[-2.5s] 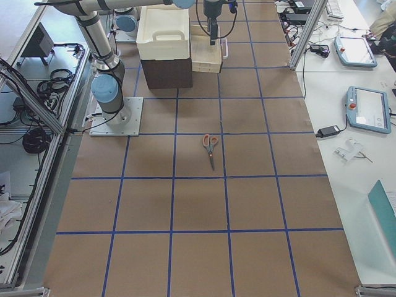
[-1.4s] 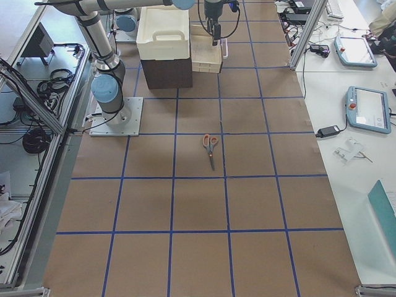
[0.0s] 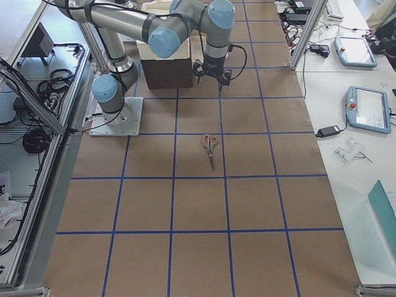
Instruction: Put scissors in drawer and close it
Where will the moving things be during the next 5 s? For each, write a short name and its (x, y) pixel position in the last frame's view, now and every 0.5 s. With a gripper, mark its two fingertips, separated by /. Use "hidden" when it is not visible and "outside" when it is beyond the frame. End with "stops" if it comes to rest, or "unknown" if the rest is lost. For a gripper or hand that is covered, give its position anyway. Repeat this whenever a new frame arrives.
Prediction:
robot's right gripper: (200, 84)/(220, 90) (200, 114)/(220, 118) (204, 135)/(222, 136) (206, 149)/(224, 148) (201, 151)/(218, 149) (198, 151)/(215, 149) (197, 152)/(213, 151) (198, 153)/(212, 152) (199, 153)/(211, 153) (202, 154)/(208, 153) (203, 154)/(210, 154)

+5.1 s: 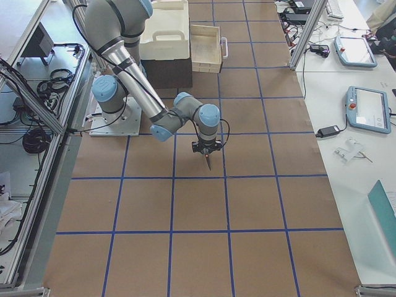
orange-handled scissors: (207, 148) (215, 132) (223, 115) (222, 84) (220, 54) (217, 33) (212, 31) (211, 38) (209, 41) (207, 43) (206, 44)
robot's right gripper: (203, 154)/(210, 153) (209, 148)/(216, 147) (221, 119)/(229, 118) (226, 81)/(235, 80) (223, 54)/(231, 53) (211, 36)/(218, 35) (207, 36)/(213, 35) (206, 42)/(212, 42) (203, 47)/(209, 46) stops

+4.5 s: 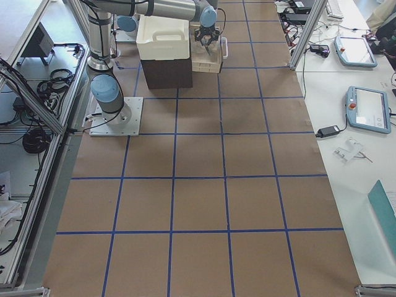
robot's left gripper: outside outside outside outside outside outside outside/(228, 3) (232, 10)/(234, 18) (236, 23)/(237, 32) (236, 36)/(239, 45) (233, 44)/(237, 53)
robot's right gripper: (202, 47)/(208, 47) (202, 46)/(208, 46) (201, 46)/(209, 46) (199, 42)/(214, 42) (208, 31)/(224, 31) (211, 31)/(227, 35) (210, 31)/(220, 41) (212, 30)/(217, 41) stops

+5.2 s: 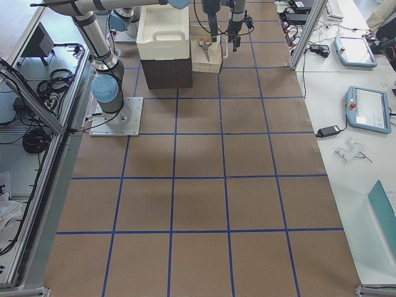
orange-handled scissors: (205, 47) (205, 47) (205, 47) (205, 47) (203, 47) (200, 46) (197, 46) (194, 46) (191, 46) hidden hidden
wooden drawer with white handle: (206, 48) (206, 48) (206, 48) (205, 48) (203, 48) (200, 47) (197, 47) (194, 47) (191, 47) (187, 47) (183, 47)
robot's left gripper: (231, 45)/(236, 54) (228, 44)/(233, 53) (226, 43)/(230, 52) (225, 42)/(229, 51) (222, 39)/(226, 49) (220, 38)/(224, 47) (218, 39)/(222, 48) (215, 39)/(219, 49) (212, 38)/(216, 48) (208, 38)/(211, 49) (204, 40)/(207, 50)

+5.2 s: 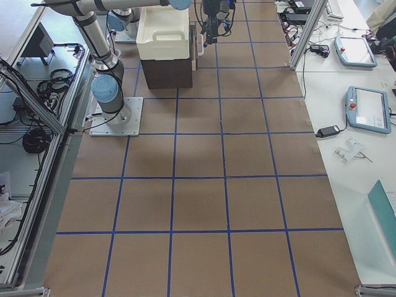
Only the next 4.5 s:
robot's left gripper: (202, 39)/(205, 49) (200, 38)/(203, 49) (198, 37)/(201, 48) (198, 36)/(201, 47) (204, 32)/(207, 42) (220, 19)/(224, 27) outside/(231, 5) outside outside outside

